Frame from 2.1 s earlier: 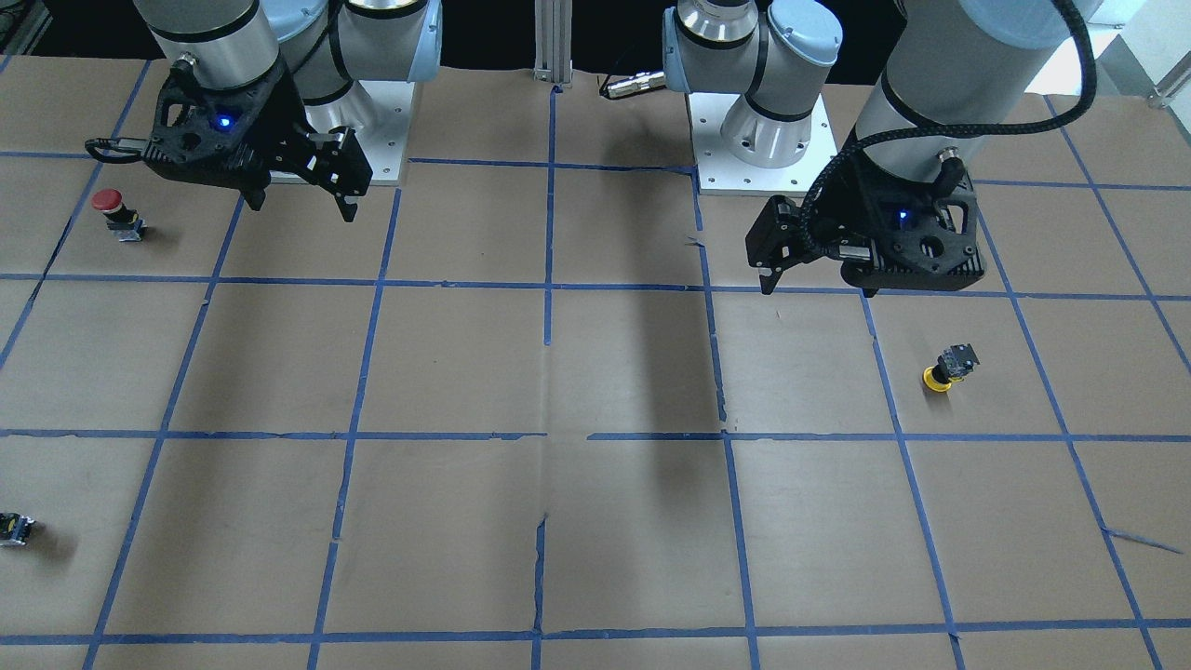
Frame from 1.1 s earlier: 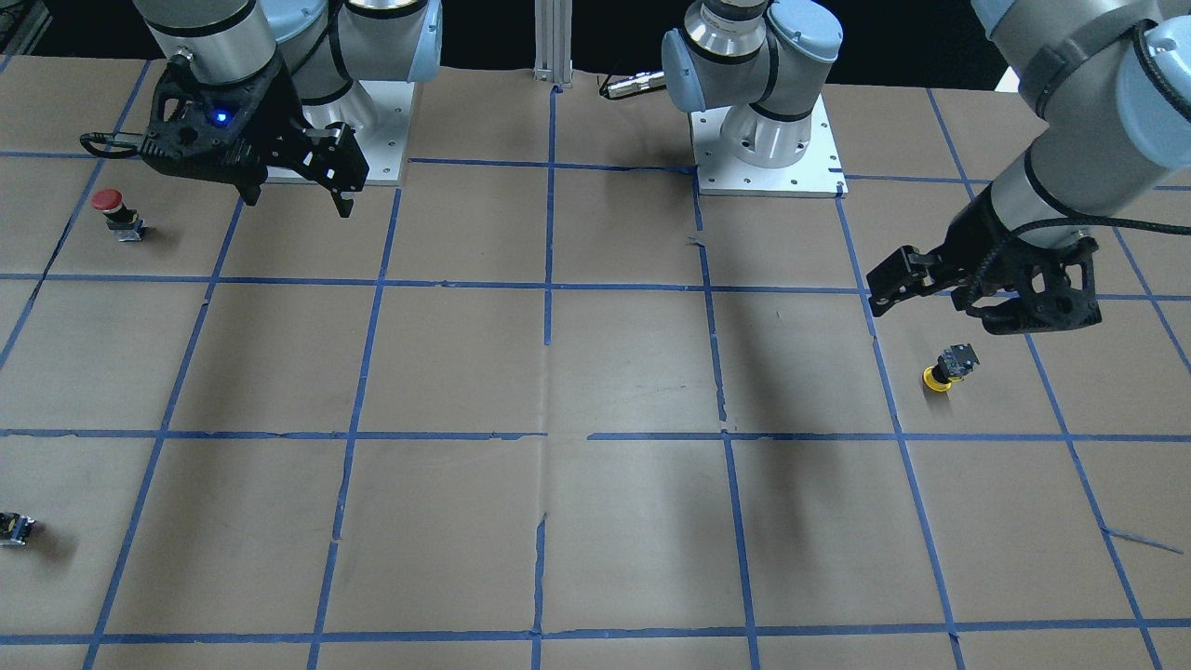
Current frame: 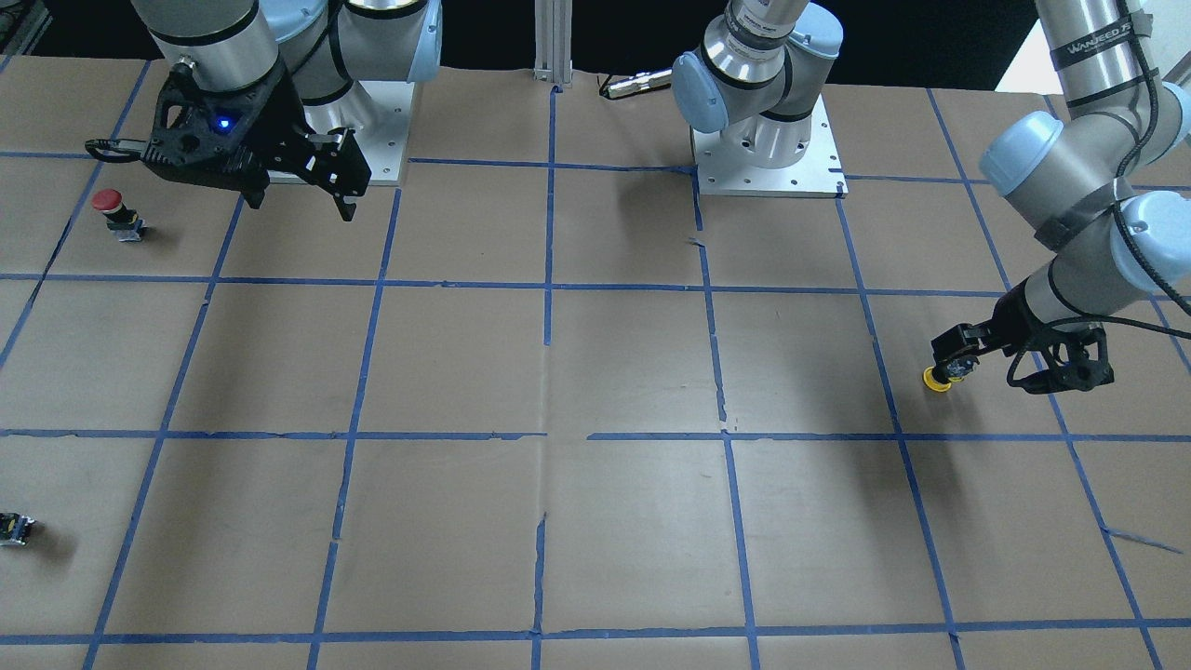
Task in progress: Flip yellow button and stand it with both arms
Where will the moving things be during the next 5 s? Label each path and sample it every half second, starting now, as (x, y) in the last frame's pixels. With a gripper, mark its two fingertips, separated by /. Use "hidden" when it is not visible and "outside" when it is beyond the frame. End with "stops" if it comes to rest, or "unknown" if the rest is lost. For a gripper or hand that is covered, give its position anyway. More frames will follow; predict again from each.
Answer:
yellow push button: (951, 369) (951, 369) (951, 371) (940, 373) (883, 375) (767, 366) (670, 354) (597, 338) (528, 307) (500, 285) (487, 272)
robot's left gripper: (999, 350)/(938, 360) (991, 358)/(939, 367) (970, 361)/(949, 365) (967, 366)/(946, 369) (918, 368)/(901, 366) (809, 367)/(801, 360) (692, 359)/(689, 347) (624, 344)/(624, 329) (558, 315)/(562, 297) (525, 290)/(530, 269) (517, 283)/(523, 261)
robot's right gripper: (346, 215)/(263, 203) (338, 219)/(254, 207) (334, 219)/(252, 206) (343, 221)/(265, 208) (352, 229)/(279, 211) (387, 251)/(342, 220) (406, 253)/(393, 211) (417, 271)/(409, 221) (440, 283)/(434, 233) (439, 293)/(434, 243) (441, 290)/(437, 242)

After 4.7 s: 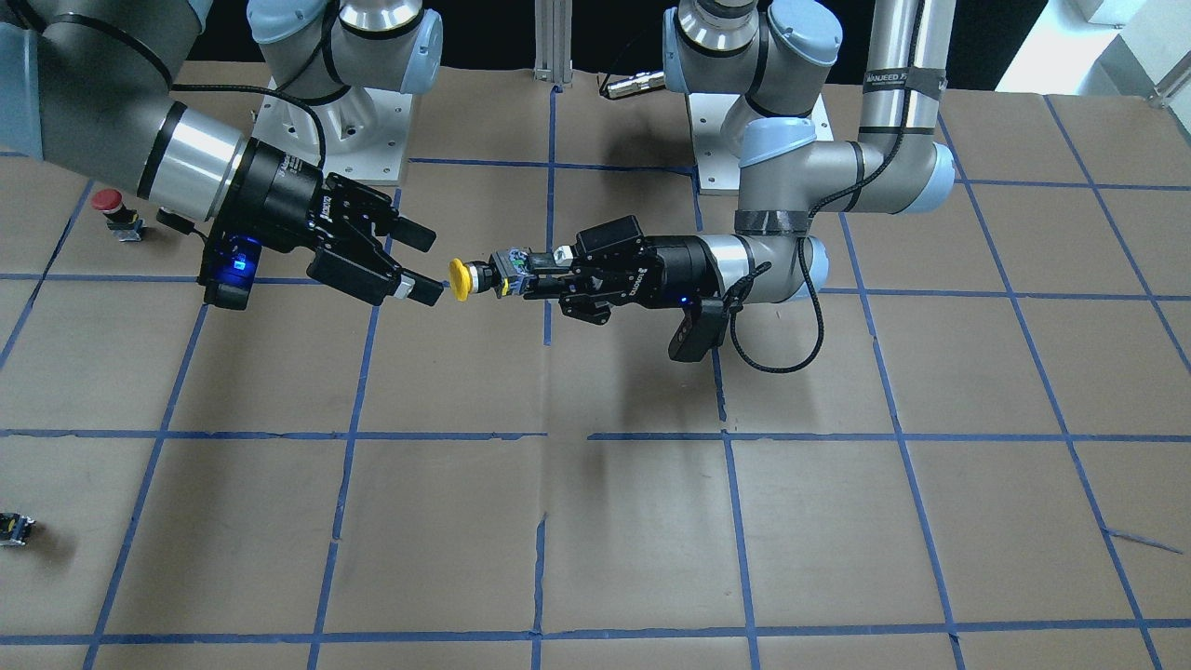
yellow push button: (489, 275) (486, 270) (482, 264) (482, 264) (482, 264) (482, 264) (481, 265) (471, 268) (357, 293) (244, 319) (154, 339)
robot's left gripper: (521, 287)/(527, 265) (515, 280)/(520, 258) (513, 277)/(519, 255) (513, 277)/(519, 254) (513, 276)/(519, 253) (513, 275)/(519, 252) (513, 275)/(519, 251) (518, 282)/(532, 220) (538, 275)/(514, 223) (640, 313)/(582, 288) (751, 328)/(673, 323)
robot's right gripper: (438, 292)/(433, 243) (444, 292)/(441, 243) (446, 296)/(443, 247) (452, 293)/(450, 251) (455, 292)/(454, 251) (462, 284)/(460, 263) (460, 283)/(459, 261) (445, 286)/(444, 265) (369, 300)/(360, 286) (236, 319)/(212, 314) (148, 339)/(118, 342)

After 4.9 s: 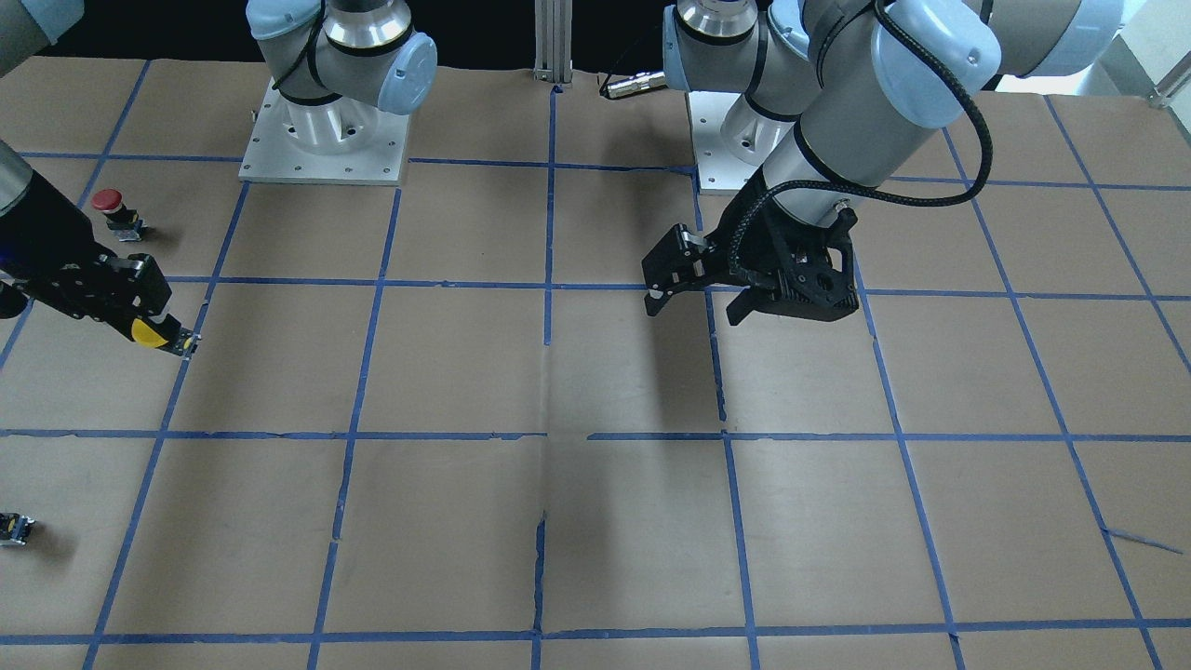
yellow push button: (164, 337) (129, 343) (94, 349) (67, 354) stops
robot's left gripper: (724, 320)/(650, 311) (791, 312)/(708, 314) (794, 299)/(710, 300) (801, 300)/(716, 299) stops
robot's right gripper: (173, 333)/(144, 334) (109, 338)/(79, 345) (86, 336)/(58, 347) (72, 343)/(45, 353) (74, 342)/(48, 352) (78, 343)/(53, 353) (77, 340)/(51, 349) (76, 339)/(50, 349) (79, 336)/(44, 349) (52, 322)/outside (12, 298)/outside

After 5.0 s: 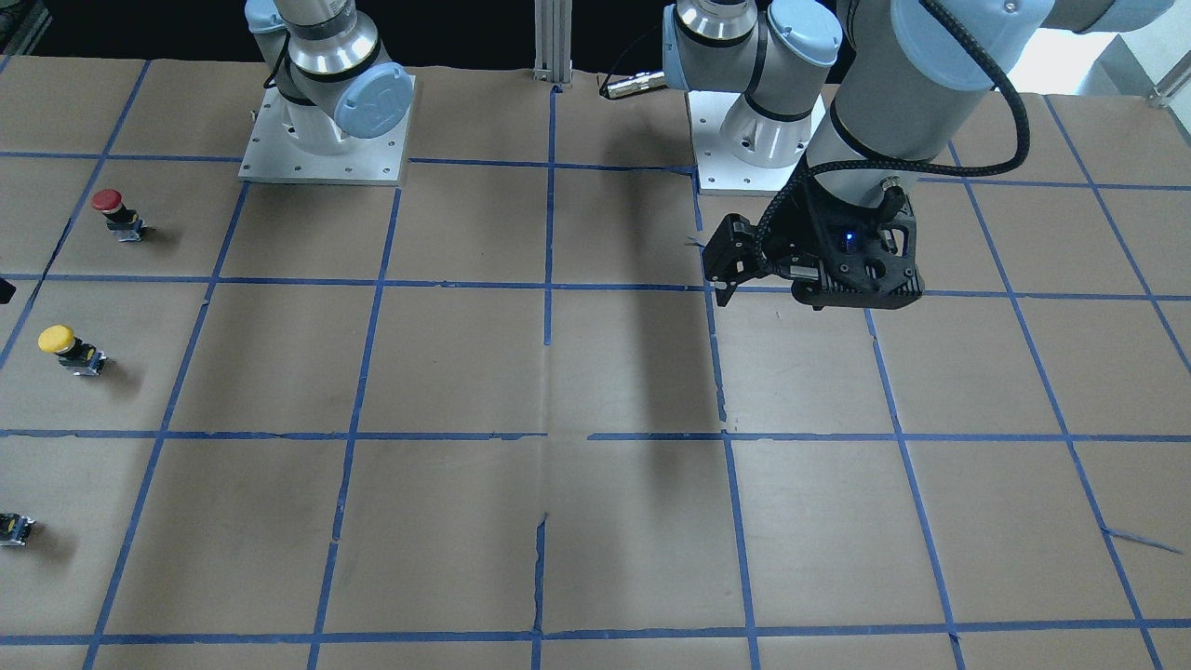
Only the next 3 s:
robot's right gripper: (12, 299)/outside (149, 260)/(65, 251) (277, 201)/(189, 188) (278, 192)/(189, 177) (311, 193)/(225, 185) (331, 174)/(246, 169) (319, 169)/(232, 160)

